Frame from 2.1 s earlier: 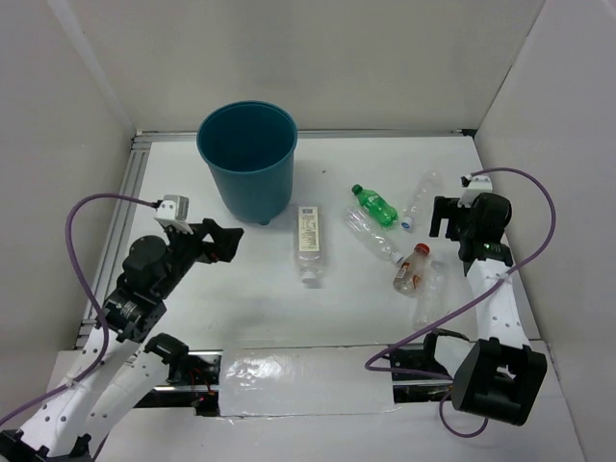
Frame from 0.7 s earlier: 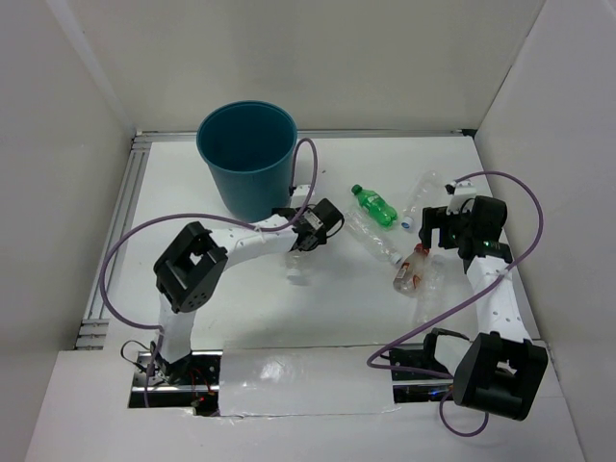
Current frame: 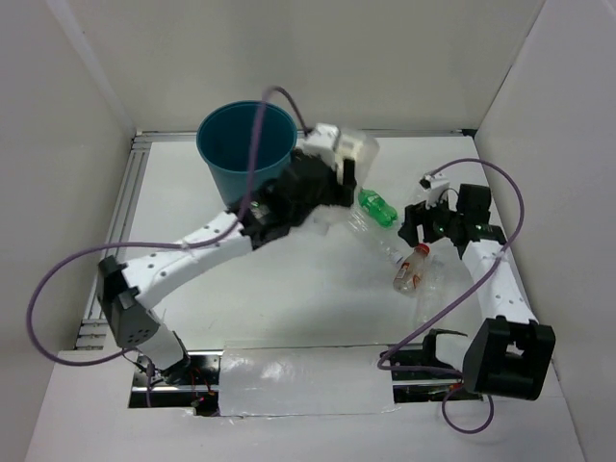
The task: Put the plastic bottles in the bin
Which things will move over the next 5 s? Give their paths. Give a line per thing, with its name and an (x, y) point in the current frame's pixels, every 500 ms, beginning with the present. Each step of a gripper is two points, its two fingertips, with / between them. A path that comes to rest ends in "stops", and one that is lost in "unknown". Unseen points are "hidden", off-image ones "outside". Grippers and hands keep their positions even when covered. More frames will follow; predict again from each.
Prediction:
square clear bottle with pale label: (345, 177) (232, 92) (249, 130) (257, 155) (252, 157) stops
clear bottle with white cap: (372, 236) (372, 236) (372, 236) (365, 191) (316, 110) (247, 112) (228, 160) stops
robot's left gripper: (321, 173)/(353, 180) (213, 95)/(246, 86) (222, 115)/(256, 108) (234, 133)/(271, 136) (282, 258)/(306, 277) (290, 279)/(313, 300) (321, 253)/(348, 264) (365, 220)/(391, 206) (353, 227)/(376, 209) (312, 265)/(332, 265) (299, 296)/(322, 312)
robot's right gripper: (399, 232)/(421, 222) (365, 237)/(386, 222) (364, 247)/(386, 232) (361, 240)/(371, 232) (330, 95)/(342, 81) (234, 136)/(248, 113) (313, 90)/(320, 85) (417, 160)/(443, 158) (416, 185)/(431, 182) (374, 204)/(391, 192) (371, 213)/(378, 206)

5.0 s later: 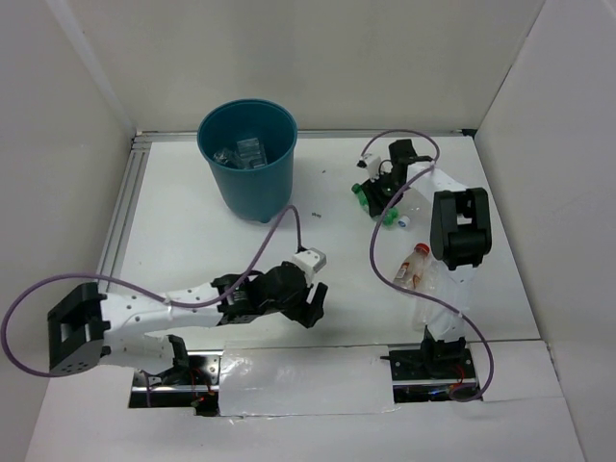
green plastic bottle: (375, 205) (336, 174) (272, 145) (253, 157) stops
bottle with red cap: (411, 269) (411, 269) (411, 269) (411, 269) (411, 269) (409, 269) (407, 269) (351, 178) (311, 142) (288, 140) (270, 140)
clear bottle with blue cap: (421, 199) (421, 199) (421, 199) (421, 199) (421, 199) (421, 199) (421, 199) (421, 199) (419, 198) (417, 197) (412, 190)
robot's left gripper: (300, 298)/(323, 313) (287, 301)/(308, 316) (291, 300)/(312, 317) (320, 289)/(340, 311) (387, 271)/(407, 294) (394, 270)/(415, 287) (385, 273)/(401, 286) (332, 201)/(354, 209) (259, 147)/(283, 146) (233, 147)/(267, 142) (260, 178)/(293, 190)
robot's right gripper: (371, 215)/(379, 207) (328, 133)/(338, 119) (246, 124)/(254, 103) (259, 105)/(265, 97) (434, 129)/(461, 128) (448, 180)/(471, 183) (437, 210)/(454, 211) (428, 212)/(449, 219) (412, 201)/(435, 207) (410, 204)/(433, 213) (401, 199)/(423, 205)

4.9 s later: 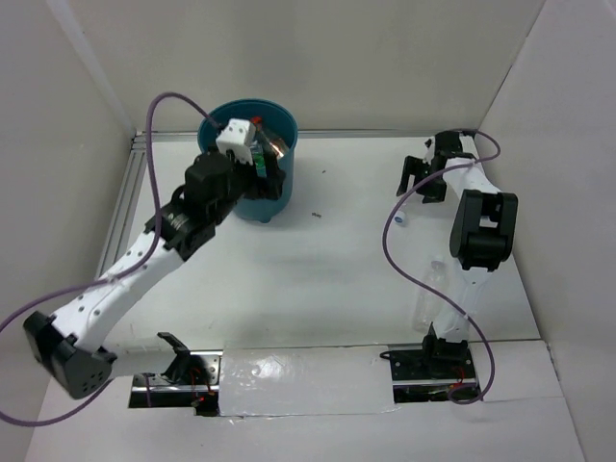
clear bottle with blue cap: (416, 195) (370, 138) (314, 74) (246, 116) (250, 131) stops
clear bottle with blue and white cap: (430, 294) (430, 294) (430, 294) (430, 294) (430, 294) (430, 294) (430, 294) (428, 284) (408, 154) (324, 92) (263, 94)
robot's left gripper: (250, 165)/(284, 172) (272, 251)/(300, 266) (278, 302)/(304, 318) (275, 301)/(301, 315) (270, 301)/(297, 315) (275, 298)/(301, 315) (286, 299)/(309, 319) (285, 298)/(308, 319) (286, 296)/(309, 317) (285, 297)/(309, 316) (279, 298)/(305, 312)
robot's right gripper: (399, 195)/(423, 201) (403, 196)/(419, 199) (312, 99)/(325, 84) (240, 124)/(257, 102) (305, 102)/(305, 102) (417, 217)/(438, 207) (422, 276)/(451, 275) (424, 287)/(434, 288) (400, 145)/(412, 139) (289, 48)/(302, 35) (259, 90)/(271, 77)

